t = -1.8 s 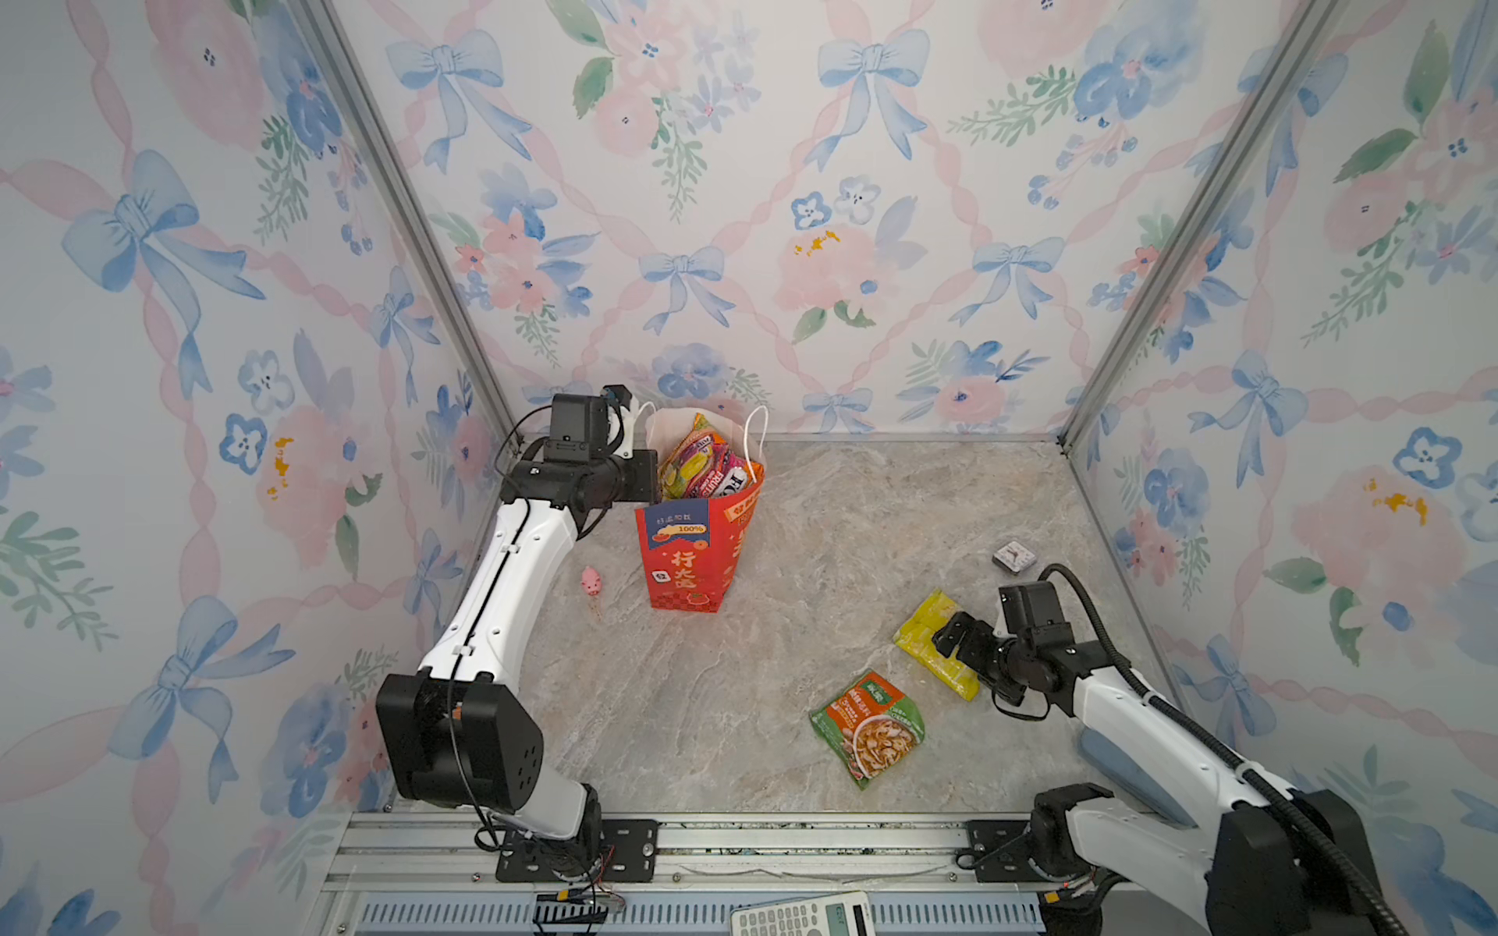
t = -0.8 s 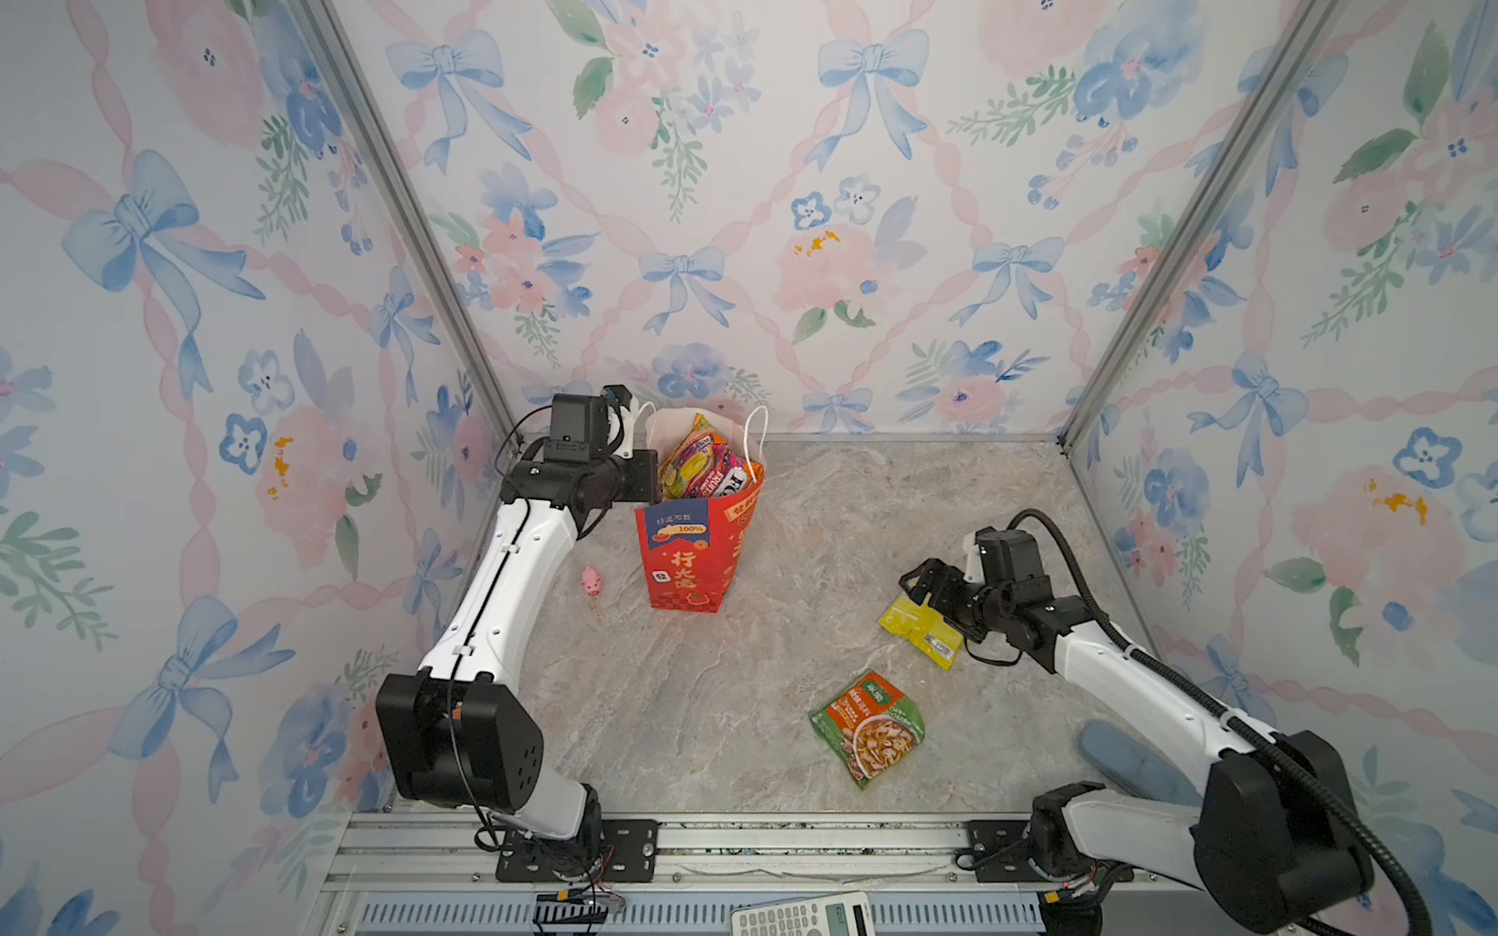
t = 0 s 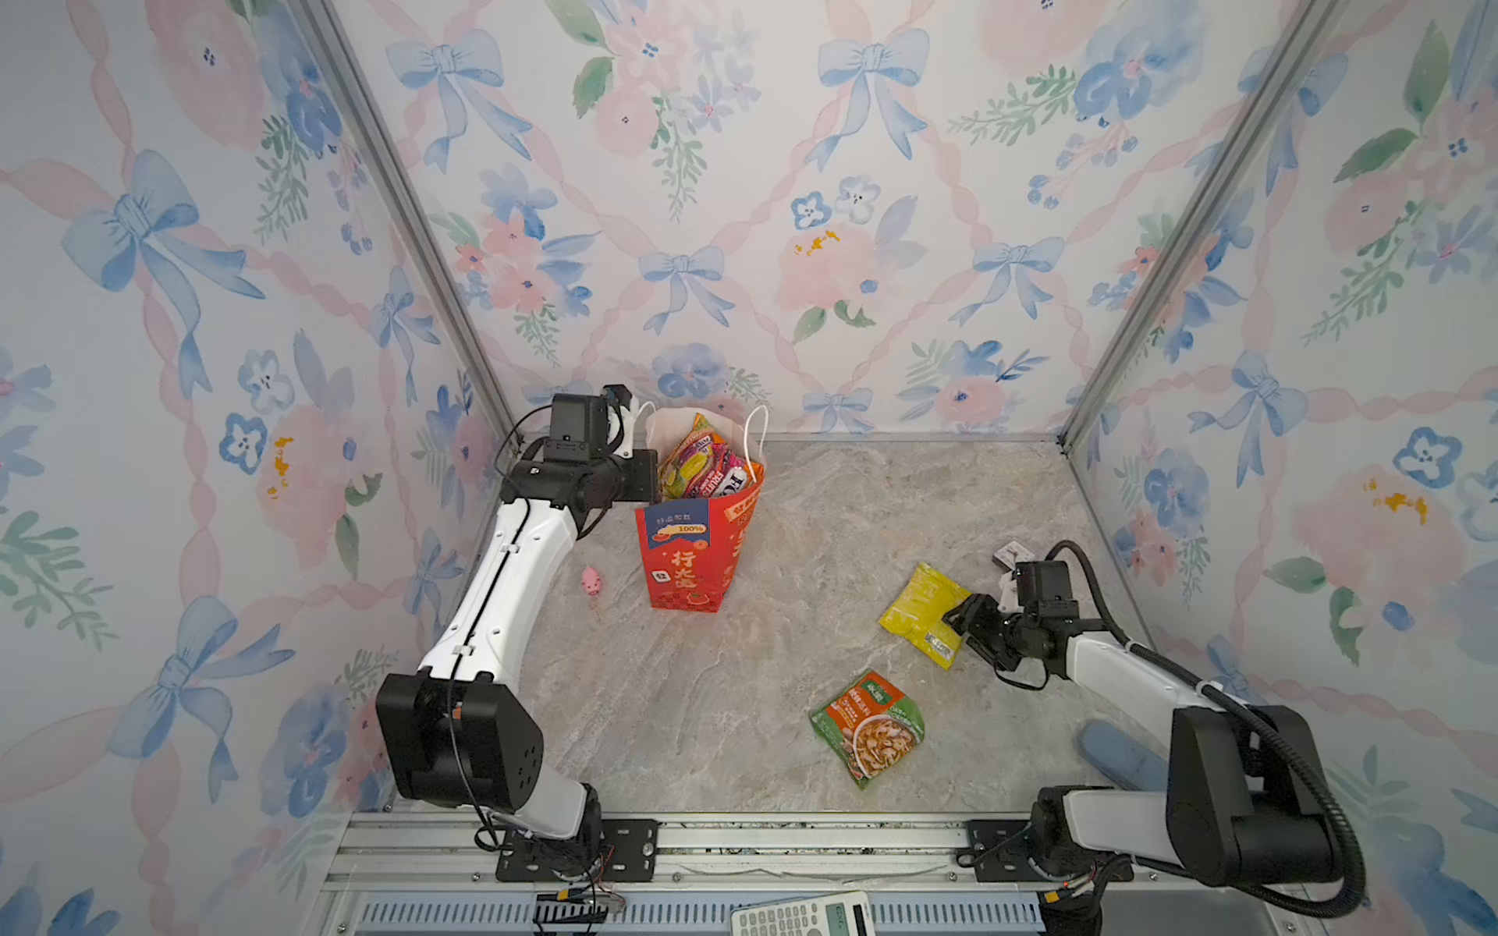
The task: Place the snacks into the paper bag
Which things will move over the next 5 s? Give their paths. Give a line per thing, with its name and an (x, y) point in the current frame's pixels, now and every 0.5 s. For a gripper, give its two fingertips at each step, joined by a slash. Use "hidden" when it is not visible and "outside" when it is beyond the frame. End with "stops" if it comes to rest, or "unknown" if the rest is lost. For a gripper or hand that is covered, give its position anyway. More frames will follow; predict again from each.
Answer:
yellow snack packet: (929, 613) (927, 611) (895, 563) (863, 515) (825, 472) (761, 445) (697, 418) (702, 438) (696, 456) (690, 471) (690, 480)
robot's right gripper: (945, 619)/(968, 641) (949, 624)/(956, 631) (937, 617)/(938, 617) (905, 563)/(906, 563) (850, 470)/(851, 471) (761, 424)/(762, 424) (722, 416)/(723, 416) (736, 432)/(737, 432) (721, 454)/(723, 454) (709, 462)/(733, 456) (725, 422)/(758, 413)

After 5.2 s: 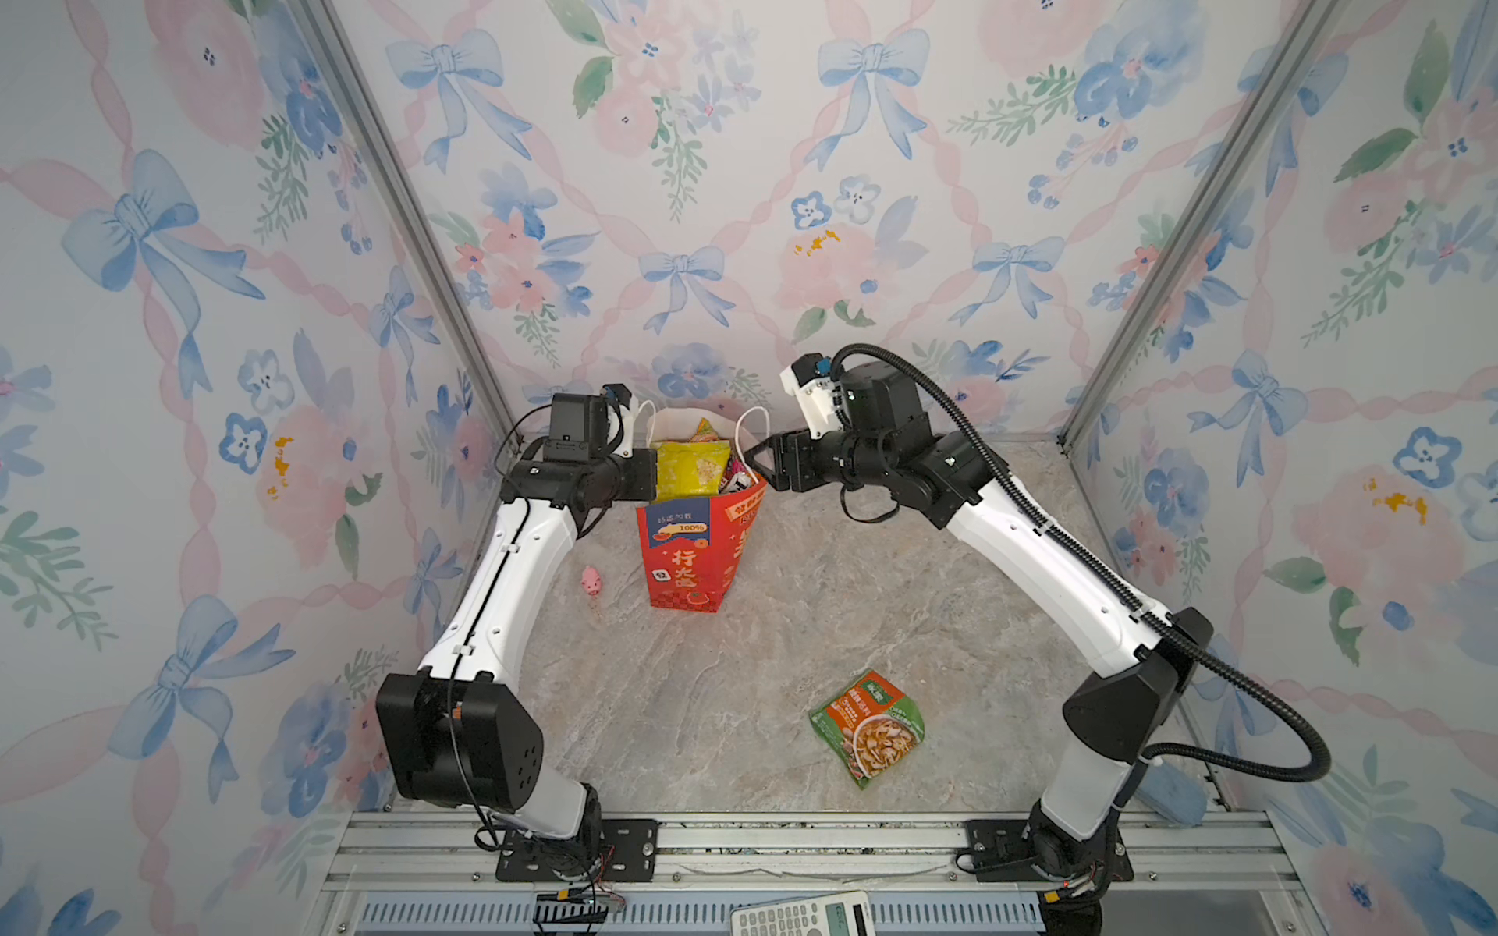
green and orange snack packet: (868, 725) (868, 725) (868, 725) (860, 722) (829, 698) (824, 687) (817, 681) (806, 681) (798, 680) stops
robot's right gripper: (748, 455)/(781, 446) (855, 634)/(889, 630) (890, 723)/(925, 727) (878, 728)/(910, 733) (806, 634)/(837, 633) (810, 647)/(862, 639) (829, 716)/(883, 709) (799, 679)/(850, 674) (793, 652)/(838, 643) (816, 691)/(854, 683) (813, 688)/(838, 682)

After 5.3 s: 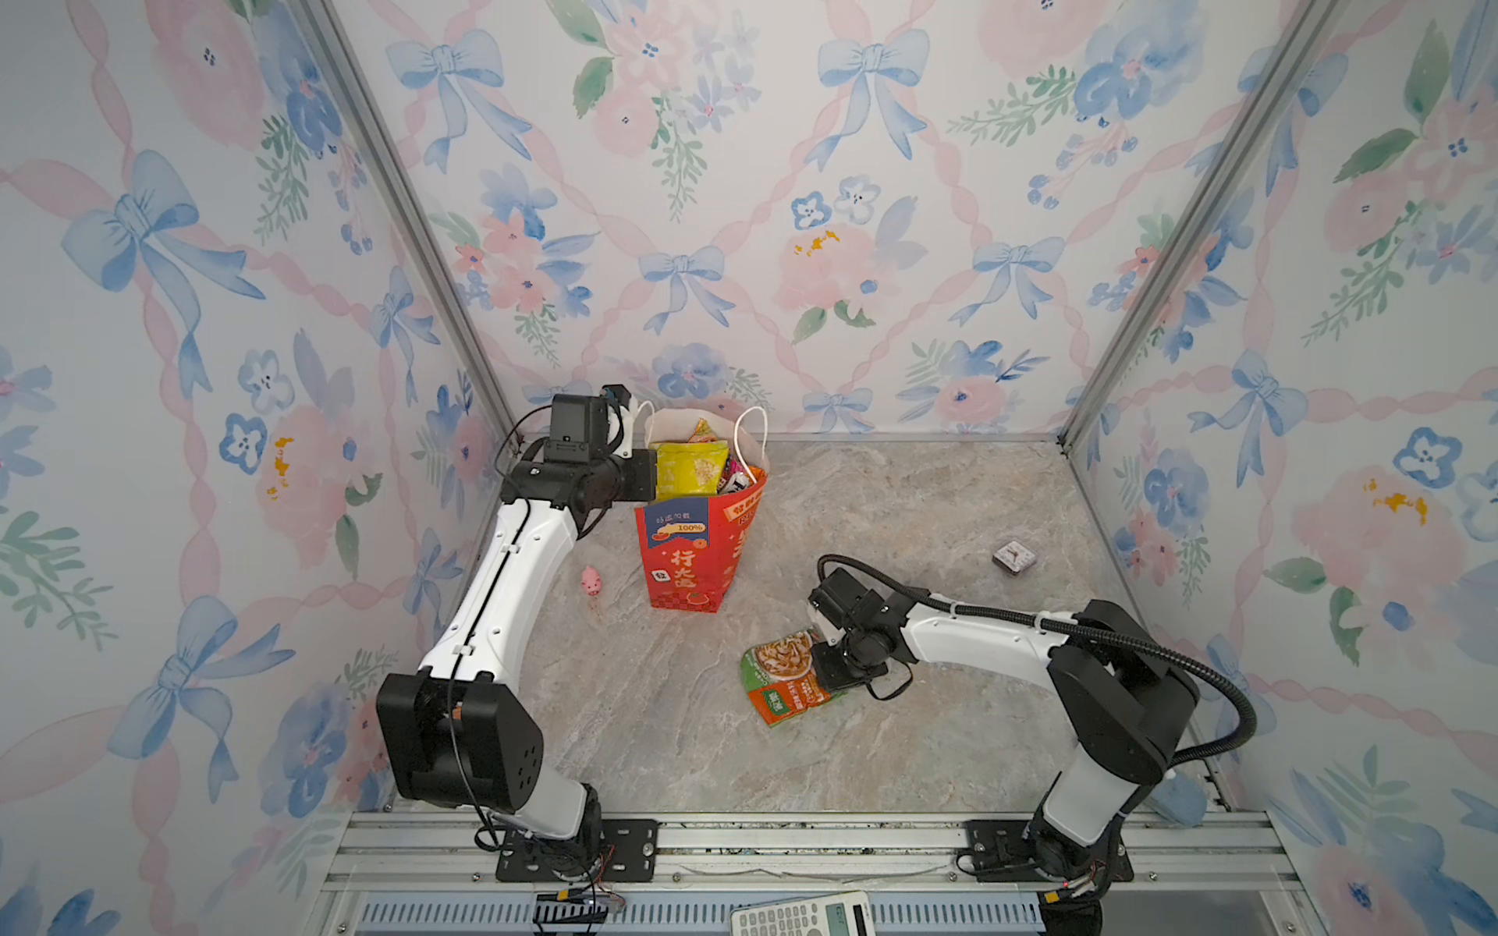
green and orange snack packet: (791, 676) (804, 639) (792, 529) (721, 441) (677, 425) (685, 437) (696, 457) (694, 475) stops
robot's right gripper: (820, 683)/(830, 680) (838, 659)/(842, 658) (835, 548)/(839, 547) (759, 440)/(764, 439) (702, 429)/(706, 428) (726, 438)/(730, 437) (739, 457)/(743, 456) (720, 473)/(748, 462) (730, 435)/(759, 426) (700, 442)/(719, 435) (695, 465)/(715, 457)

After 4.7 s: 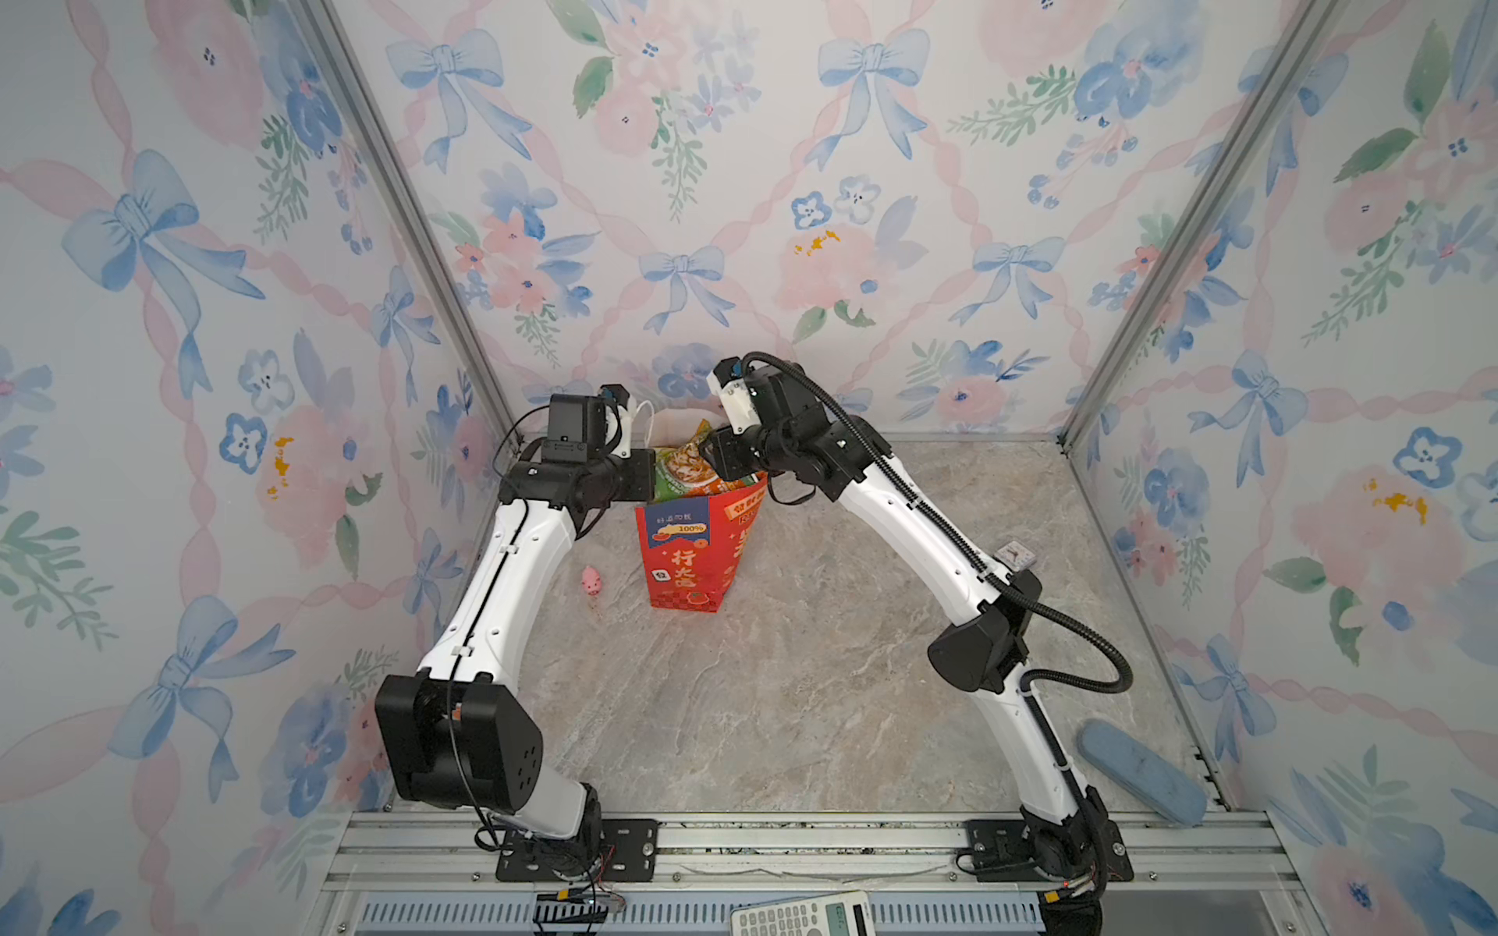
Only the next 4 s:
robot's left gripper: (648, 471)/(648, 471) (649, 471)/(649, 471) (645, 471)/(647, 471) (609, 465)/(667, 464) (556, 490)/(623, 483) (532, 581)/(593, 558) (534, 599)/(594, 581) (565, 580)/(622, 572) (570, 572)/(627, 566)
robot's right gripper: (698, 450)/(717, 443) (689, 468)/(713, 458) (694, 430)/(735, 409) (761, 466)/(814, 438) (878, 482)/(933, 471) (956, 570)/(1017, 569) stops

